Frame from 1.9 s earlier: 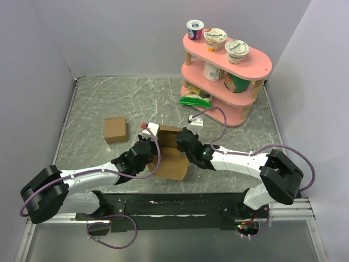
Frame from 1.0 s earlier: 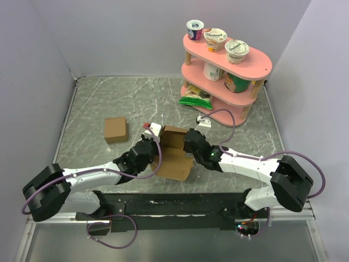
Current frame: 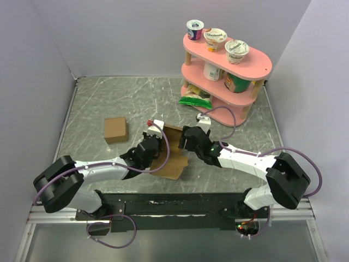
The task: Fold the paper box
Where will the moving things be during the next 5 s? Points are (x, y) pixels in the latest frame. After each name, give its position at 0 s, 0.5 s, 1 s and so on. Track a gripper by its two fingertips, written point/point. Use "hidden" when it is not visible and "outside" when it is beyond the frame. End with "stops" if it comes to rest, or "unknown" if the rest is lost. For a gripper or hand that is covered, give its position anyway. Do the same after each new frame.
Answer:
robot's left gripper: (157, 133)/(158, 134) (156, 134)/(157, 135) (155, 135)/(156, 135) (156, 134)/(156, 134) (156, 134)/(157, 134) (155, 136)/(156, 136) (156, 136)/(156, 136) (158, 133)/(158, 133) (165, 139)/(165, 139) (174, 147)/(174, 147) (176, 148)/(177, 149)
robot's right gripper: (181, 140)/(195, 142) (179, 143)/(191, 145) (178, 146)/(186, 147) (178, 143)/(185, 145) (180, 142)/(180, 142) (179, 145)/(179, 145) (179, 145)/(179, 145) (181, 143)/(194, 145) (186, 143)/(201, 142) (184, 144)/(196, 139) (187, 152)/(193, 150)

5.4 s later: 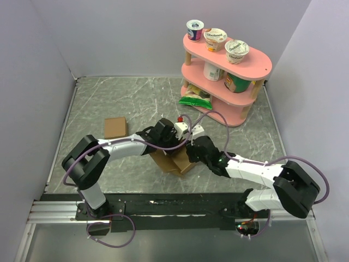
brown paper box with hinged lid: (174, 157) (175, 157) (177, 158) (177, 158) (177, 158) (177, 158) (176, 157) (175, 157) (175, 157) (179, 155) (182, 153)
robot's left gripper: (177, 149)/(178, 149) (177, 151)/(178, 152) (178, 151)/(178, 152) (178, 151)/(178, 152) (178, 151)/(179, 152) (179, 152)/(179, 152) (179, 152)/(179, 153) (179, 152)/(181, 154) (179, 144)/(187, 152) (170, 115)/(183, 121) (150, 109)/(164, 111)
robot's right gripper: (186, 152)/(192, 149) (182, 158)/(190, 153) (183, 151)/(197, 146) (189, 156)/(199, 153) (187, 152)/(191, 151) (189, 153)/(189, 153) (188, 153)/(188, 153) (188, 154)/(188, 154) (191, 155)/(191, 155) (199, 156)/(200, 156) (185, 151)/(198, 154)

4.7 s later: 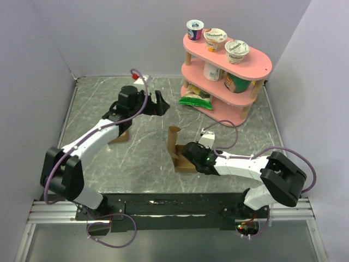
brown paper box with hinged lid: (182, 153) (182, 153) (182, 153) (182, 150) (181, 147) (181, 144) (181, 143) stops
robot's left gripper: (154, 104)/(169, 106) (140, 116)/(155, 116) (147, 147)/(162, 146) (158, 146)/(173, 146) (162, 141)/(176, 142) (171, 130)/(183, 134) (145, 109)/(159, 110) (146, 137)/(157, 141) (157, 142)/(166, 150) (166, 139)/(172, 145) (161, 139)/(171, 145)
robot's right gripper: (197, 155)/(199, 156) (182, 149)/(198, 154) (204, 154)/(218, 160) (198, 151)/(212, 156) (195, 153)/(210, 154) (190, 160)/(205, 159) (195, 143)/(210, 139) (190, 136)/(202, 127) (188, 132)/(198, 123) (189, 130)/(193, 126) (190, 130)/(191, 129)

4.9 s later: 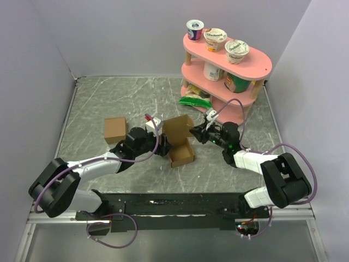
brown paper box with hinged lid: (179, 141) (181, 142) (179, 142) (178, 144) (180, 145) (179, 148) (178, 150) (177, 153) (178, 152) (177, 153) (176, 157)
robot's left gripper: (163, 139)/(173, 145) (165, 142)/(167, 144) (165, 141)/(166, 141) (167, 139)/(168, 140) (168, 141)/(169, 141) (167, 143)/(168, 143) (167, 144)/(168, 144) (166, 148)/(166, 149) (168, 146)/(169, 146) (168, 147)/(169, 147) (166, 153)/(167, 154)
robot's right gripper: (190, 130)/(192, 128) (190, 131)/(191, 130) (190, 134)/(190, 134) (190, 140)/(190, 140) (190, 139)/(190, 139) (188, 143)/(188, 143) (189, 147)/(189, 147) (187, 148)/(187, 148) (188, 150)/(188, 150) (189, 150)/(189, 150) (181, 154)/(187, 153)

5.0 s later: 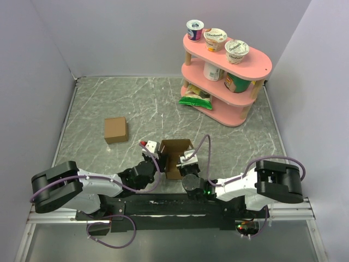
brown paper box with hinged lid: (176, 158) (182, 153) (185, 146) (185, 146) (185, 147) (182, 143) (182, 142) (183, 142) (185, 143) (187, 144) (188, 147)
robot's left gripper: (166, 153)/(167, 154) (169, 148)/(170, 149) (170, 141)/(171, 142) (170, 140)/(171, 141) (171, 140)/(172, 141) (163, 130)/(175, 141) (165, 131)/(171, 136) (169, 135)/(169, 135) (172, 135)/(172, 135) (174, 139)/(174, 139) (175, 145)/(175, 145)
robot's right gripper: (181, 154)/(187, 153) (181, 157)/(198, 151) (192, 153)/(207, 148) (196, 144)/(207, 139) (195, 141)/(196, 140) (195, 139)/(195, 139) (195, 139)/(195, 139) (196, 138)/(196, 138) (196, 140)/(196, 140) stops

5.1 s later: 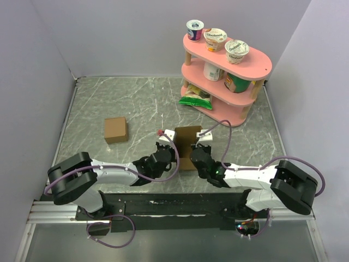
brown paper box with hinged lid: (188, 147) (189, 150) (188, 151) (187, 150) (182, 143) (182, 144) (184, 147) (183, 153) (186, 154) (188, 153) (190, 153)
robot's left gripper: (176, 144)/(176, 144) (176, 145)/(176, 145) (177, 145)/(177, 145) (176, 142)/(176, 142) (171, 139)/(171, 139) (173, 138)/(173, 138) (174, 142)/(174, 142) (174, 147)/(174, 147) (176, 148)/(176, 148) stops
robot's right gripper: (197, 143)/(197, 143) (198, 147)/(198, 147) (198, 148)/(198, 148) (198, 146)/(198, 146) (192, 137)/(193, 137) (194, 138)/(194, 138) (194, 143)/(194, 143) (180, 153)/(194, 150) (185, 169)/(198, 162) (196, 153)/(211, 149) (186, 140)/(201, 139)

